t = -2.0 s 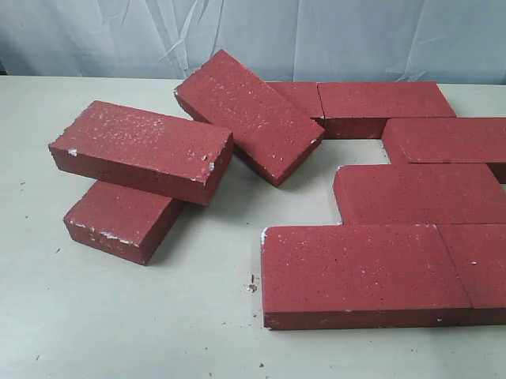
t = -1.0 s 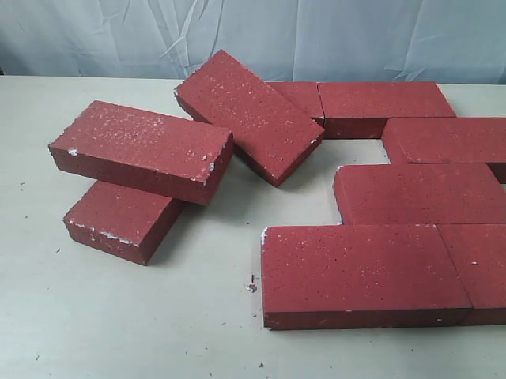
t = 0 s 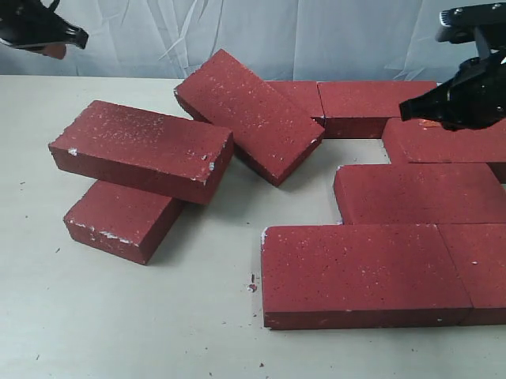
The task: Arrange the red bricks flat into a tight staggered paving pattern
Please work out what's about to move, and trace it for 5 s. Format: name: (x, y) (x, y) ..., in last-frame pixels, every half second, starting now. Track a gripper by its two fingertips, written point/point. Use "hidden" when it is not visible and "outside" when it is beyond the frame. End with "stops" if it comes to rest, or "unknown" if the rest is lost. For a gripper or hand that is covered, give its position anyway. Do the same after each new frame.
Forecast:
red brick: (249, 118) (249, 118) (249, 118) (248, 116) (253, 108) (292, 124) (327, 138) (325, 138) (315, 140) (286, 147) (269, 151)
red brick with white speckles: (143, 151) (143, 151) (143, 151) (143, 151) (143, 151) (143, 151) (143, 151) (143, 151) (143, 151) (121, 152) (107, 152)
robot's left gripper: (66, 54)/(66, 55) (144, 53)/(144, 53) (176, 68)/(176, 68) (192, 84)/(192, 84) (186, 59)/(186, 59) (213, 79)/(213, 79) (223, 106)/(223, 106) (168, 117)/(168, 117) (140, 132)/(140, 132) (139, 119)/(139, 119) (147, 120)/(147, 121)
robot's right gripper: (424, 120)/(424, 120) (357, 141)/(357, 141) (321, 157)/(321, 157) (312, 161)/(312, 161) (305, 138)/(305, 138) (373, 68)/(373, 68) (418, 105)/(418, 105) (429, 96)/(429, 96) (403, 112)/(403, 112) (345, 121)/(345, 121) (315, 123)/(315, 123)

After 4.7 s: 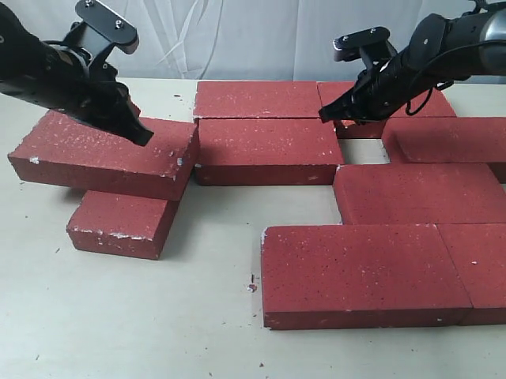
red brick: (269, 151) (269, 151) (269, 151) (269, 151) (270, 151) (279, 150) (307, 151) (312, 151) (313, 151) (313, 151) (319, 151)
red brick with white speckles: (107, 152) (107, 152) (107, 152) (104, 152) (95, 149) (81, 145) stops
red brick with chipped edge: (134, 189) (134, 189) (134, 189) (134, 187) (129, 185) (112, 183) stops
robot's left gripper: (139, 118)/(139, 118) (149, 116)/(150, 116) (144, 131)/(145, 131) outside outside (4, 97)/(4, 97) (167, 96)/(167, 96) (227, 135)/(227, 135) (218, 143)/(219, 143) (220, 148)/(221, 148) (248, 157)/(248, 158)
robot's right gripper: (346, 121)/(346, 121) (274, 133)/(274, 133) (234, 158)/(234, 158) (201, 190)/(201, 190) (175, 188)/(175, 188) (174, 184)/(174, 184) (270, 117)/(270, 117) (360, 129)/(360, 129) (368, 119)/(368, 119) (368, 118)/(368, 118) (367, 115)/(367, 115)

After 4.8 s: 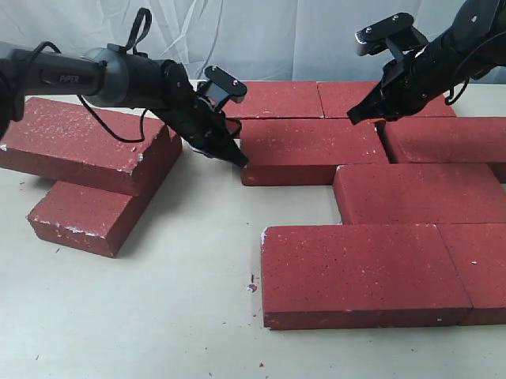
red brick: (313, 151) (328, 151) stops
red brick with white speckles: (78, 144) (78, 144) (78, 144) (78, 144) (78, 144) (78, 144) (78, 144) (78, 143) (111, 143) (166, 144) (221, 145)
robot's left gripper: (228, 152)/(228, 153) (256, 159)/(256, 160) (245, 153)/(245, 153) (212, 105)/(212, 106) (82, 41)/(83, 41) outside outside (4, 131)/(4, 131) (11, 119)/(11, 119) (59, 80)/(59, 80) (154, 138)/(154, 138)
robot's right gripper: (368, 117)/(368, 117) (366, 115)/(366, 115) (366, 114)/(366, 114) (338, 115)/(338, 115) (261, 142)/(261, 142) (194, 146)/(194, 146) (178, 150)/(178, 150) (166, 157)/(166, 157) (159, 145)/(159, 145) (229, 86)/(229, 86) (334, 113)/(334, 113)

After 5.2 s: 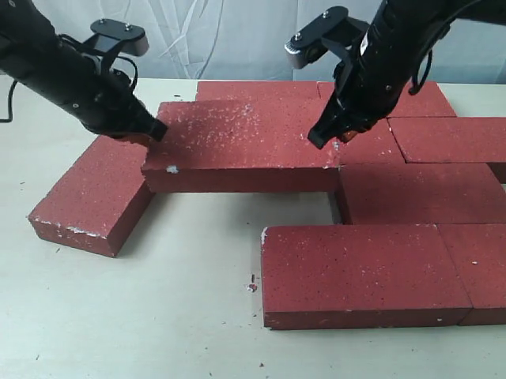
red brick with white speckles: (244, 145) (219, 164) (193, 172) (181, 180) (179, 191) (179, 200) (179, 201) stops
red brick with chipped edge: (108, 183) (96, 180) (77, 177) (73, 177) (68, 176) stops
robot's left gripper: (161, 143)/(161, 143) (149, 180)/(149, 180) (121, 175)/(121, 175) (107, 166)/(107, 166) (86, 184)/(86, 184) (76, 174)/(76, 175) (86, 169)/(86, 169) (100, 181)/(100, 182) (101, 184)/(101, 184) (101, 185)/(101, 185) (103, 196)/(103, 196)
robot's right gripper: (334, 138)/(334, 138) (299, 147)/(299, 147) (270, 159)/(270, 159) (266, 182)/(266, 182) (260, 187)/(260, 187) (280, 181)/(280, 181) (267, 180)/(267, 180) (209, 230)/(209, 230) (233, 245)/(233, 245) (249, 238)/(249, 238) (275, 194)/(275, 194)

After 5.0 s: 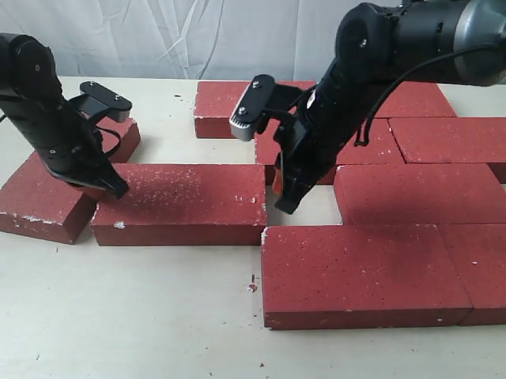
red brick with white speckles: (181, 204) (205, 202) (214, 202) (214, 202) (217, 202) (230, 203) (243, 203) (253, 204) (260, 204) stops
robot's left gripper: (103, 196)/(103, 196) (137, 197)/(138, 197) (116, 178)/(117, 179) (121, 188)/(121, 188) (137, 193)/(137, 193) (139, 195)/(139, 195) (163, 198)/(163, 198) (173, 197)/(173, 197) (183, 199)/(183, 199) (173, 202)/(173, 202) (155, 168)/(156, 169)
robot's right gripper: (275, 194)/(275, 194) (297, 169)/(297, 169) (297, 169)/(297, 169) (296, 166)/(296, 166) (314, 159)/(314, 159) (342, 146)/(342, 146) stops

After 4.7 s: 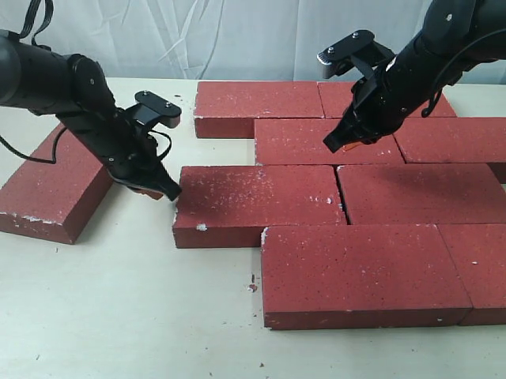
red brick with chipped edge: (66, 174) (66, 174) (66, 174) (66, 174) (66, 174) (66, 175) (69, 177) (73, 178) (75, 182) stops
robot's left gripper: (164, 198)/(164, 198) (136, 126)/(136, 126) (1, 79)/(33, 87) (36, 124)/(91, 134) (49, 129)/(99, 125) (69, 135)/(109, 133) (114, 131)/(128, 135) (83, 80)/(84, 80) (128, 122)/(128, 122) (92, 97)/(92, 97) (72, 180)/(72, 180)
robot's right gripper: (342, 143)/(342, 143) (335, 142)/(335, 142) (330, 140)/(330, 140) (329, 140)/(329, 140) (329, 140)/(329, 140) (329, 138)/(329, 138) stops

